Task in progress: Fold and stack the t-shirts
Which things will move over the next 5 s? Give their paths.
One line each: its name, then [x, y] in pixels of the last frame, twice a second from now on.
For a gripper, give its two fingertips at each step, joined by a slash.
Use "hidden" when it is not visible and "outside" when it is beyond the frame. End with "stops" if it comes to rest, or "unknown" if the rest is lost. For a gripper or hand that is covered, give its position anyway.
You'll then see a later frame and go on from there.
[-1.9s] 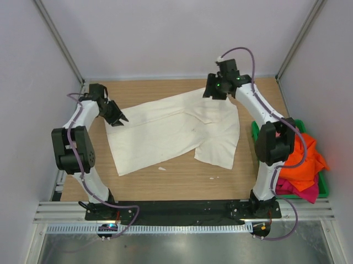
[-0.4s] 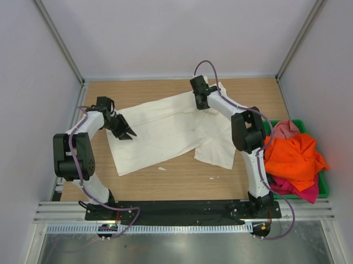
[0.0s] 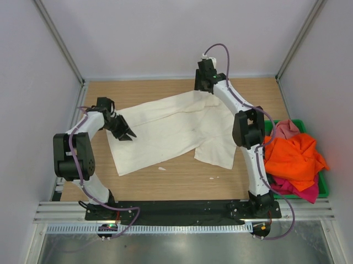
robot's left gripper: [133, 139]/[136, 136] [133, 140]/[136, 137] [133, 141]/[136, 138] [133, 140]/[135, 138] [133, 140]/[135, 138] [133, 140]/[135, 138] [133, 140]/[136, 138] [144, 135]/[146, 133] [188, 122]/[190, 119] [193, 122]/[195, 119] [191, 124]/[195, 119]
robot's right gripper: [198, 88]/[207, 89] [205, 109]/[214, 112] [197, 107]/[203, 110] [193, 106]/[198, 109] [193, 105]/[193, 105] [195, 111]/[195, 111] [194, 113]/[195, 115] [218, 100]/[219, 101] [218, 111]/[221, 113] [216, 114]/[219, 117] [216, 114]/[218, 116]

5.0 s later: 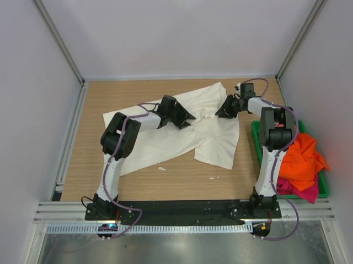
white t-shirt: [174, 129] [174, 129] [174, 129] [174, 130] [174, 130] [174, 130] [174, 131] [174, 131] [174, 131] [173, 122] [172, 119]
robot's left gripper: [191, 124]/[195, 119] [192, 123]/[195, 120] [193, 123]/[193, 123] [192, 125]/[192, 125] [189, 127]/[189, 127] [188, 127]/[188, 127] [185, 127]/[186, 126] [144, 112]/[150, 107] [124, 124]/[128, 120] [120, 112]/[124, 109] [112, 119]/[120, 114]
robot's right gripper: [216, 114]/[218, 116] [216, 116]/[217, 116] [217, 115]/[217, 115] [223, 115]/[223, 115] [222, 124]/[222, 124] [220, 126]/[220, 126] [220, 128]/[222, 130] [217, 87]/[225, 93] [207, 99]/[214, 102] [204, 91]/[212, 95] [212, 93]/[225, 99]

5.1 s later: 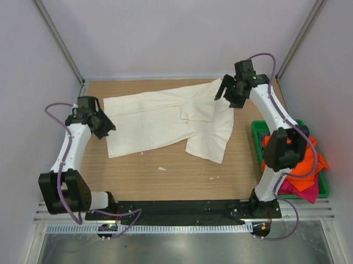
white t-shirt: [172, 119] [172, 119] [172, 119] [172, 119] [172, 119] [173, 126] [174, 134] [174, 126] [173, 121] stops
robot's left gripper: [109, 134]/[114, 129] [104, 158]/[109, 149] [108, 159]/[111, 153] [109, 156]/[109, 156] [109, 156]/[109, 156] [103, 157]/[103, 157] [102, 163]/[102, 163] [99, 148]/[99, 148] [102, 133]/[102, 133] [105, 128]/[105, 128] [106, 123]/[106, 123]
robot's right gripper: [216, 100]/[229, 107] [216, 141]/[229, 147] [217, 136]/[229, 142] [221, 142]/[232, 147] [221, 141]/[226, 144] [228, 148]/[228, 148] [231, 157]/[231, 157] [232, 132]/[232, 132] [228, 120]/[228, 120] [226, 119]/[226, 119] [225, 114]/[225, 114]

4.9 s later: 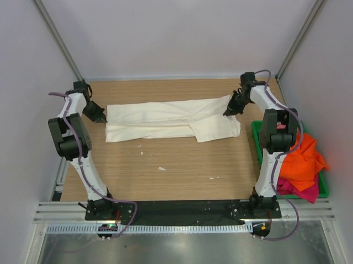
robot's left gripper: [106, 122]/[106, 122] [106, 122]/[106, 122] [105, 125]/[108, 122] [105, 115]/[110, 111] [116, 132]/[118, 130] [114, 133]/[115, 132] [114, 134]/[115, 133] [114, 134]/[115, 133] [113, 135]/[114, 134] [112, 136]/[113, 135] [112, 132]/[114, 130]
robot's right gripper: [225, 115]/[225, 115] [224, 116]/[224, 116] [223, 111]/[226, 114] [225, 108]/[235, 116] [213, 130]/[219, 137] [209, 129]/[213, 135] [207, 122]/[210, 128] [208, 116]/[208, 116] [205, 104]/[205, 104] [201, 88]/[202, 91] [213, 95]/[219, 101]

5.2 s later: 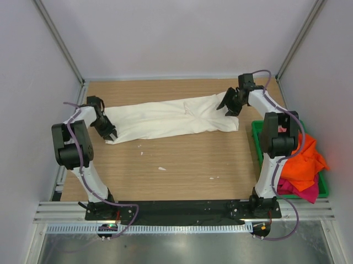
white t-shirt: [172, 118] [172, 120] [172, 124] [172, 127] [171, 128] [173, 132] [177, 137] stops
robot's left gripper: [114, 139]/[117, 137] [115, 145]/[118, 141] [130, 166]/[135, 160] [144, 157]/[157, 150] [140, 155]/[154, 154] [157, 177]/[170, 175] [194, 173]/[205, 169] [161, 143]/[170, 136] [147, 175]/[156, 168] [145, 188]/[154, 181] [146, 192]/[155, 185]
robot's right gripper: [218, 109]/[225, 115] [211, 115]/[221, 121] [211, 98]/[225, 101] [206, 92]/[222, 96] [189, 102]/[205, 106] [181, 106]/[197, 107] [170, 103]/[184, 101] [176, 98]/[191, 98] [195, 152]/[209, 156] [199, 182]/[208, 187] [197, 185]/[204, 190]

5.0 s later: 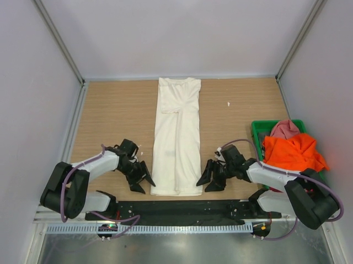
white t-shirt: [177, 137] [178, 140] [179, 138] [181, 122] [181, 116] [181, 116] [181, 115] [181, 114] [181, 112] [181, 114] [182, 118]
robot's left gripper: [146, 192]/[155, 185] [152, 191]/[152, 191] [154, 193]/[154, 193] [162, 133]/[162, 133] [160, 116]/[160, 116] [153, 116]/[158, 111] [171, 121]/[172, 120] [171, 105]/[172, 103] [174, 123]/[175, 122] [166, 143]/[166, 142] [170, 136]/[171, 135]
robot's right gripper: [197, 185]/[205, 190] [201, 192]/[201, 192] [203, 195]/[203, 195] [204, 136]/[204, 136] [200, 112]/[200, 112] [200, 111]/[207, 115] [191, 120]/[191, 120] [191, 102]/[194, 104] [193, 117]/[194, 118] [202, 139]/[202, 140] [192, 133]/[194, 134]

